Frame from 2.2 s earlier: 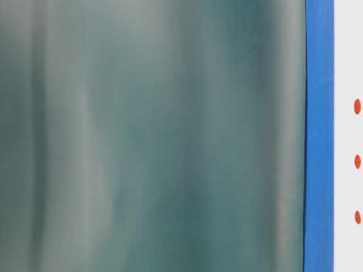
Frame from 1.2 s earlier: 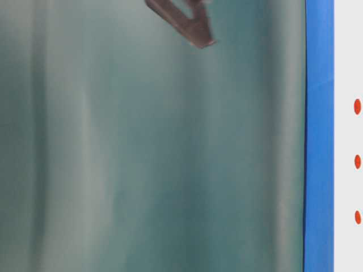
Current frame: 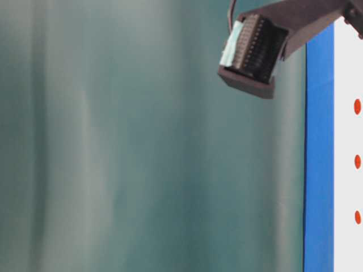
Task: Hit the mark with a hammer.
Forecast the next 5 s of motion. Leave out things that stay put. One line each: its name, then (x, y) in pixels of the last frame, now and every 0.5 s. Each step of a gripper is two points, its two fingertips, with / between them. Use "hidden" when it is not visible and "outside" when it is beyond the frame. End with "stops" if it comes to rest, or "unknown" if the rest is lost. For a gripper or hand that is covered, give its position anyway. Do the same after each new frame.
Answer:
wooden mallet: hidden hidden hidden (302, 186) (268, 159) (213, 170) (181, 171) (178, 173) stops
robot's left gripper: outside outside outside outside outside outside outside outside outside outside (138, 224)/(102, 235)
robot's right gripper: outside outside outside (287, 127)/(287, 129) (255, 137)/(254, 135) (207, 148)/(202, 148) (173, 156)/(164, 155) (170, 156)/(161, 156) stops

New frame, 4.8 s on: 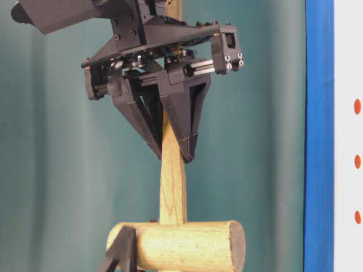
wooden mallet: (175, 173) (180, 172) (183, 172) (198, 173) (213, 174) (218, 175) (224, 175) (225, 170) (221, 143) (213, 113) (225, 120)
robot's left gripper: (136, 239)/(100, 253) (139, 226)/(117, 230) (141, 226)/(120, 231) (151, 230)/(147, 235) (153, 230)/(154, 237) (154, 231)/(156, 239) (156, 232)/(161, 241) (149, 231)/(151, 246) outside outside outside
robot's right gripper: (168, 157)/(159, 156) (171, 157)/(162, 157) (177, 158)/(152, 157) (203, 148)/(165, 150) (204, 147)/(183, 145) (232, 166)/(213, 159) (229, 160)/(227, 160) (226, 158)/(224, 158) (220, 99)/(219, 100) (211, 69)/(211, 70) (213, 77)/(213, 76)

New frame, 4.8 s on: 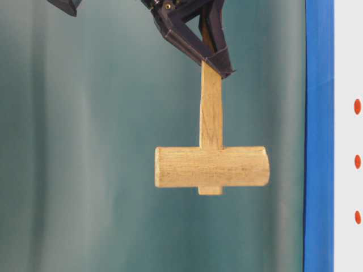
wooden mallet: (212, 113) (246, 130) (280, 146) (304, 155) (245, 128) (242, 115) (266, 113) (280, 102) (279, 75) (289, 65) (260, 70)
robot's right gripper: (211, 74)/(210, 74) (217, 111)/(217, 110) (221, 137)/(220, 136) (318, 130)/(316, 128) (242, 103)/(241, 101) (229, 68)/(229, 68) (324, 72)/(322, 71) (231, 44)/(231, 44) (225, 16)/(225, 16) (332, 10)/(330, 10) (241, 16)/(241, 16)

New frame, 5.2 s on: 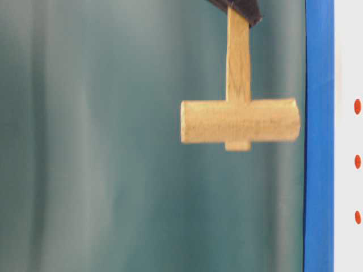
wooden mallet: (239, 74) (243, 135) (245, 164) (245, 167) (245, 167) (246, 166) (242, 164) (243, 169) (251, 180) (260, 184) (263, 184)
robot's left gripper: outside outside outside outside (186, 224)/(191, 236) (198, 228)/(199, 233) (196, 227)/(197, 233) (195, 226)/(193, 230) (207, 244)/(179, 238) (231, 258)/(198, 244) (230, 263)/(194, 250)
robot's right gripper: (241, 21)/(241, 21) (241, 101)/(240, 100) (240, 141)/(240, 140) (240, 141)/(240, 140) (240, 141)/(240, 140) (240, 141)/(239, 140) (240, 139)/(239, 138) (234, 135)/(229, 130) (238, 135)/(221, 133) (241, 144)/(217, 144) (278, 161)/(253, 158)

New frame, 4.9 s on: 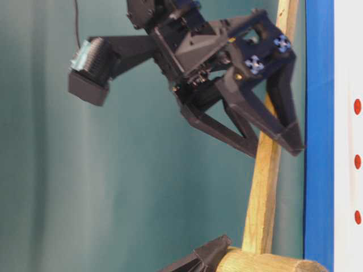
wooden mallet: (264, 184) (260, 181) (260, 181) (257, 160) (259, 118) (262, 110) (305, 106) (346, 160) (359, 244) hidden hidden
robot's left gripper: (233, 264)/(197, 251) (228, 262)/(192, 249) (228, 262)/(191, 249) outside/(160, 257) outside outside outside outside outside outside outside
robot's right gripper: (280, 158)/(248, 155) (271, 159)/(265, 159) (271, 160)/(265, 159) (267, 135)/(262, 136) (255, 71)/(252, 73) (255, 63)/(252, 64) (296, 18)/(294, 23) outside outside outside outside

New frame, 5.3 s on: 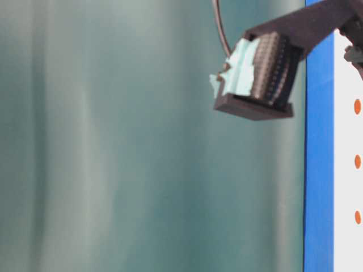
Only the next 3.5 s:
robot's right gripper: outside outside outside (241, 117)/(237, 118) (136, 43)/(154, 53) outside outside outside

